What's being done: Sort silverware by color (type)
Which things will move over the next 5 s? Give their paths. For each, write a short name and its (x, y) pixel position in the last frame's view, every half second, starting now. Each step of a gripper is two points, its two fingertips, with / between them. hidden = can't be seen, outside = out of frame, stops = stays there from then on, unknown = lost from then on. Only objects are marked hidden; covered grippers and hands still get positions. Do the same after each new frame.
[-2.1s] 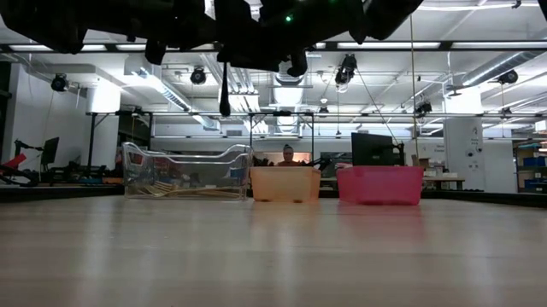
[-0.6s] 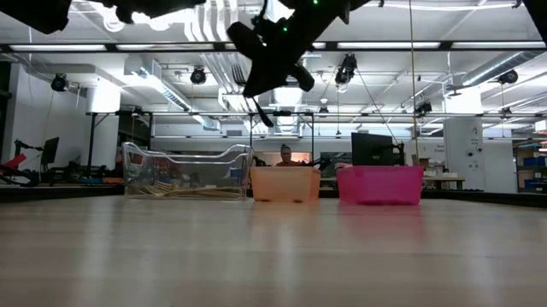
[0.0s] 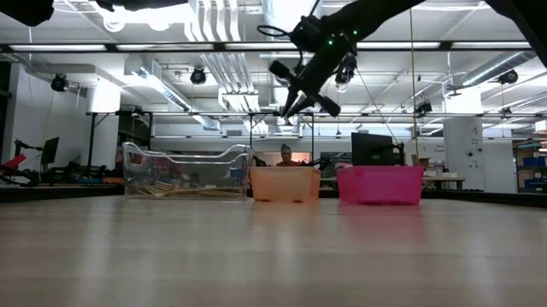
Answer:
black plastic fork: (285, 118) (273, 150) (277, 151) (288, 159) (289, 164) (294, 188) (295, 196) stops
robot's left gripper: outside (175, 3)/(185, 4) (171, 2)/(181, 3) (170, 1)/(179, 3) (170, 1)/(180, 3) (170, 1)/(180, 3) outside/(183, 0) outside outside outside (146, 3)/outside
robot's right gripper: (282, 117)/(283, 117) (271, 145)/(271, 146) (275, 149)/(276, 149) (288, 157)/(289, 157) (290, 163)/(291, 163) (287, 162)/(295, 163) (270, 154)/(279, 155) (254, 118)/(260, 117) (248, 88)/(252, 88) (281, 56)/(282, 61) (324, 36)/(323, 42)

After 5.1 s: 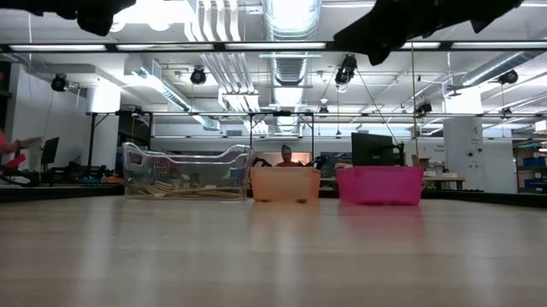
robot's left gripper: (137, 1)/outside (122, 20)/(121, 19) (124, 31)/(124, 31) (138, 70)/(138, 70) (143, 81)/(143, 81) (144, 88)/(144, 88) (145, 93)/(145, 93) stops
robot's right gripper: (331, 38)/(329, 44) (371, 52)/(368, 58) (403, 60)/(399, 65) (431, 82)/(426, 85) (431, 97)/(425, 99) (429, 117)/(423, 119) (429, 155)/(425, 156) (425, 157)/(421, 156) (424, 114)/(420, 114) (427, 94)/(423, 95) (427, 92)/(422, 93)

